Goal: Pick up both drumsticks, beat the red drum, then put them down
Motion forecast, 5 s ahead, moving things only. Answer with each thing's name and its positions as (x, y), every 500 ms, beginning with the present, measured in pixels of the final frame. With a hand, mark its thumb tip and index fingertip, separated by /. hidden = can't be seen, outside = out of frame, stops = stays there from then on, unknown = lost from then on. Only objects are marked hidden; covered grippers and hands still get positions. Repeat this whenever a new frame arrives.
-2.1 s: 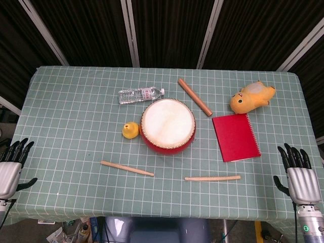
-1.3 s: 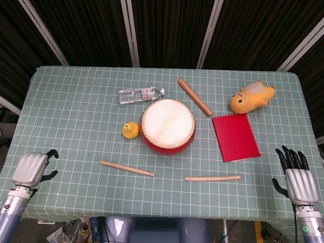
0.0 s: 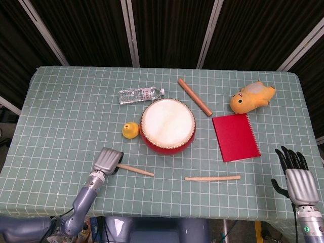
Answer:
wooden drumstick: (127, 169) (129, 165) (110, 149) (98, 149) (96, 148) (96, 148) (94, 147) (93, 146) (95, 140) (105, 127) (115, 111)
wooden drumstick: (213, 178) (213, 178) (213, 178) (213, 178) (213, 178) (213, 178) (213, 178) (213, 176) (221, 161) (234, 142) (225, 129)
left robot hand: (117, 168)/(120, 161) (117, 164)/(120, 159) (97, 151)/(97, 144) (84, 151)/(84, 144) (82, 149)/(82, 143) (82, 149)/(82, 143) (81, 149)/(80, 143) (79, 148)/(79, 142) (82, 142)/(82, 136) (91, 128)/(91, 122) (100, 113)/(100, 107)
right robot hand: (273, 180)/(276, 149) (273, 180)/(277, 150) (265, 183)/(266, 154) (242, 186)/(240, 175) (237, 183)/(236, 174) (234, 182)/(233, 174) (231, 182)/(230, 175) (231, 180)/(231, 174) (241, 169)/(242, 163) (253, 154)/(255, 147) (243, 141)/(245, 135)

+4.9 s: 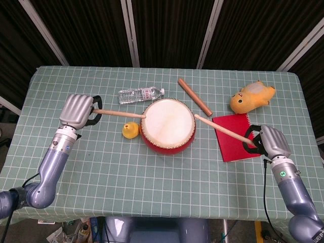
wooden drumstick: (114, 113) (116, 102) (114, 101) (117, 102) (142, 109) (130, 124) (140, 99) (121, 86) (117, 88) (121, 89) (147, 95)
wooden drumstick: (226, 132) (218, 116) (216, 124) (224, 123) (234, 128) (241, 131) (233, 122) (211, 115) (207, 124) (217, 128) (231, 130)
left robot hand: (100, 114)/(100, 108) (101, 104)/(102, 98) (100, 103)/(100, 97) (102, 104)/(102, 98) (128, 110)/(129, 104) (124, 125)/(126, 119) (125, 100)/(126, 94) (106, 88)/(106, 82) (102, 90)/(102, 84) (106, 92)/(106, 85) (132, 97)/(133, 90)
right robot hand: (244, 143)/(246, 137) (236, 129)/(238, 122) (234, 133)/(235, 126) (242, 131)/(244, 125) (251, 138)/(253, 132) (258, 142)/(260, 135) (251, 133)/(253, 126) (230, 124)/(232, 117) (228, 130)/(229, 123) (238, 131)/(239, 125) (251, 136)/(252, 130)

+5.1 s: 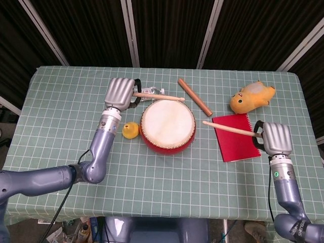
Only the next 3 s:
wooden drumstick: (153, 96) (141, 118) (147, 125) (140, 141) (129, 157) (131, 165) (129, 176)
wooden drumstick: (234, 130) (240, 132) (240, 140) (239, 158) (237, 174) (236, 179) (235, 186)
left robot hand: (139, 98)/(140, 92) (133, 120)/(134, 114) (133, 125)/(135, 118) (126, 140)/(127, 134) (115, 158)/(116, 152) (119, 164)/(121, 156) (117, 170)/(121, 151)
right robot hand: (254, 138)/(255, 131) (259, 139)/(260, 133) (260, 148)/(261, 142) (260, 164)/(260, 157) (258, 178)/(258, 172) (258, 181)/(257, 172) (260, 180)/(255, 163)

